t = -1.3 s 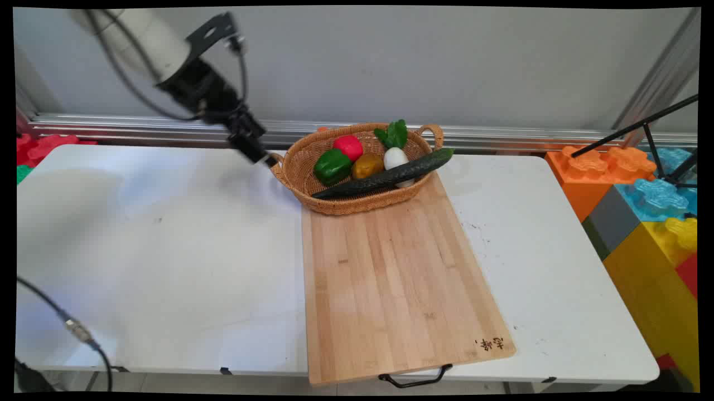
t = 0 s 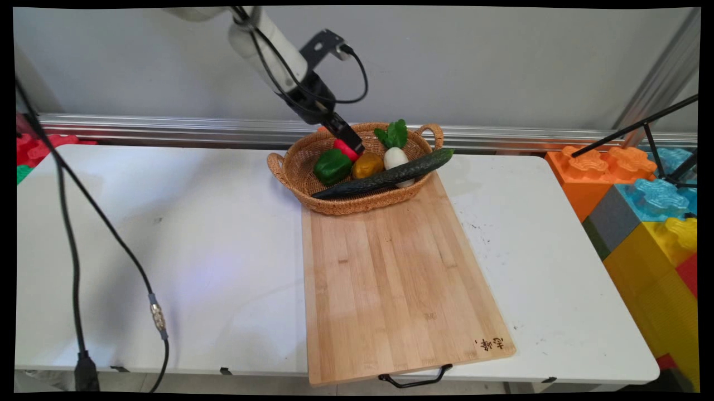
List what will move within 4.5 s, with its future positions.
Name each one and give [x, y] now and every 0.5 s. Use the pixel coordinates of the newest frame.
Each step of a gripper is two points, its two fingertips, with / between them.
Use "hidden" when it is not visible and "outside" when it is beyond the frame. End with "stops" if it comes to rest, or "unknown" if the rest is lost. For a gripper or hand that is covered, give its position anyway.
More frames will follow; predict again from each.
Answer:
yellow-brown potato: [368, 168] [368, 168] [368, 168] [369, 168] [368, 161] [377, 158] [399, 168] [422, 177] [422, 207] [412, 232]
black robot gripper: [359, 153]/[360, 143] [369, 163]/[368, 149] [376, 169]/[373, 155] [378, 171]/[374, 159] [374, 164]/[372, 152] [382, 163]/[380, 149] [405, 173]/[402, 158] [428, 183]/[425, 167] [428, 213]/[425, 198] [417, 239]/[414, 224]

